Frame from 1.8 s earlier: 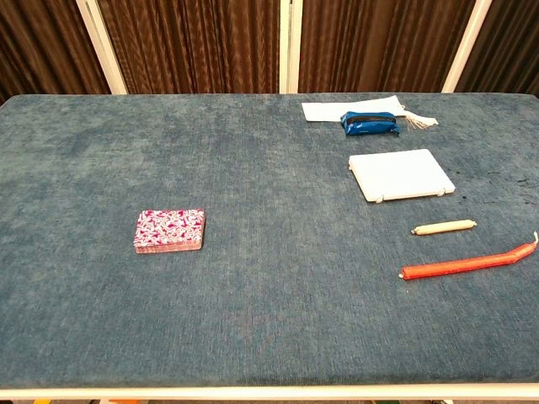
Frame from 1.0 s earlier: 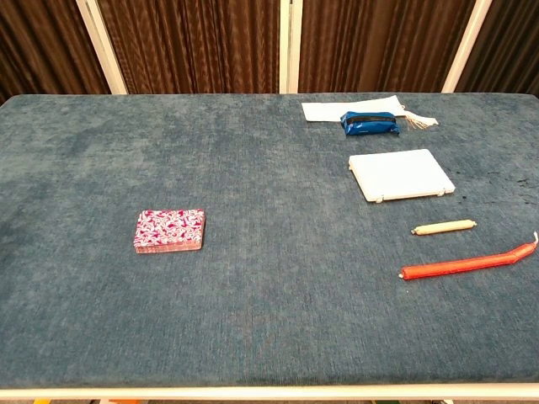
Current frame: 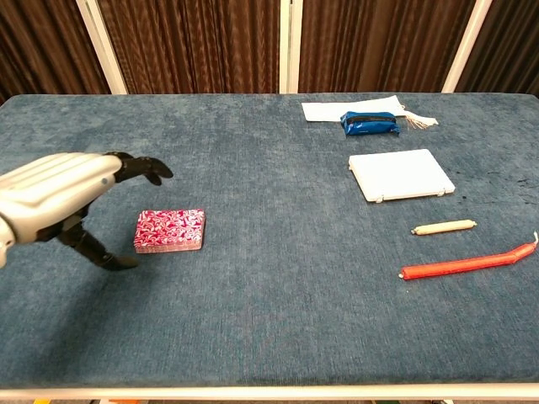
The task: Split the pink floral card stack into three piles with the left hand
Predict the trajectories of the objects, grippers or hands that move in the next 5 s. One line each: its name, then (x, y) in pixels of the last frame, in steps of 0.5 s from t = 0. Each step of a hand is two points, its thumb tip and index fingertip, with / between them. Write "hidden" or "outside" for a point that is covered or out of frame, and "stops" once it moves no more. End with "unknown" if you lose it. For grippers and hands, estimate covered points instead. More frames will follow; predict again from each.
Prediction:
pink floral card packet: (169, 229) (169, 229) (169, 229) (169, 229) (170, 228) (171, 226) (172, 224) (170, 222) (170, 220) (168, 212) (148, 175)
left five-fingered robot hand: (137, 263)/(159, 183) (155, 254)/(173, 186) (167, 248)/(182, 190) (162, 252)/(174, 201) (163, 250)/(170, 205) (163, 247)/(167, 208) (165, 244)/(166, 209) (164, 241)/(164, 207) (163, 238)/(163, 205) (162, 230)/(160, 197) (143, 193)/(139, 162)

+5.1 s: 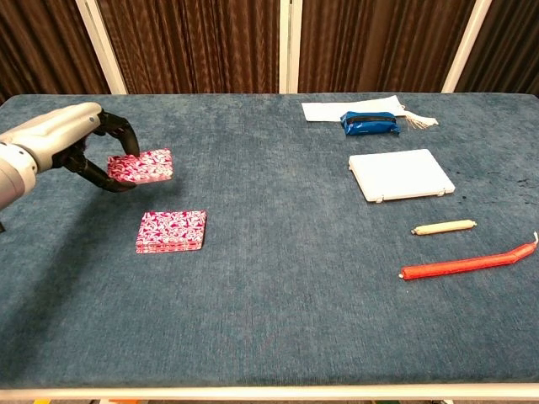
pink floral card packet: (140, 167) (120, 171) (128, 181) stops
pink floral card packet: (171, 231) (171, 231) (171, 231) (171, 231) (171, 231) (171, 231) (171, 231) (172, 230) (173, 229) (174, 228) (176, 220)
left five-fingered robot hand: (136, 185)/(131, 156) (117, 187)/(109, 161) (117, 192)/(117, 161) (136, 201)/(140, 164) (153, 247)/(160, 203) (162, 249)/(165, 204) (166, 249)/(168, 208) (170, 249)/(169, 211) (170, 248)/(167, 212) (172, 246)/(167, 211) (174, 238)/(167, 204)

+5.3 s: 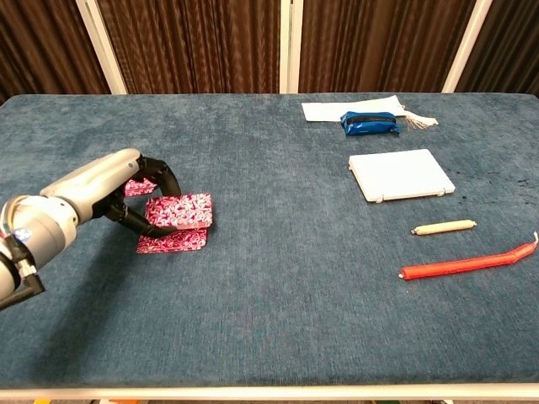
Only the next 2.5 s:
pink floral card packet: (179, 212) (200, 184) (220, 179) (224, 185) (221, 190) (221, 190)
left five-fingered robot hand: (177, 229)/(168, 197) (198, 200)/(188, 168) (218, 194)/(207, 165) (221, 197)/(213, 163) (217, 199)/(214, 154) (120, 139)/(115, 80)

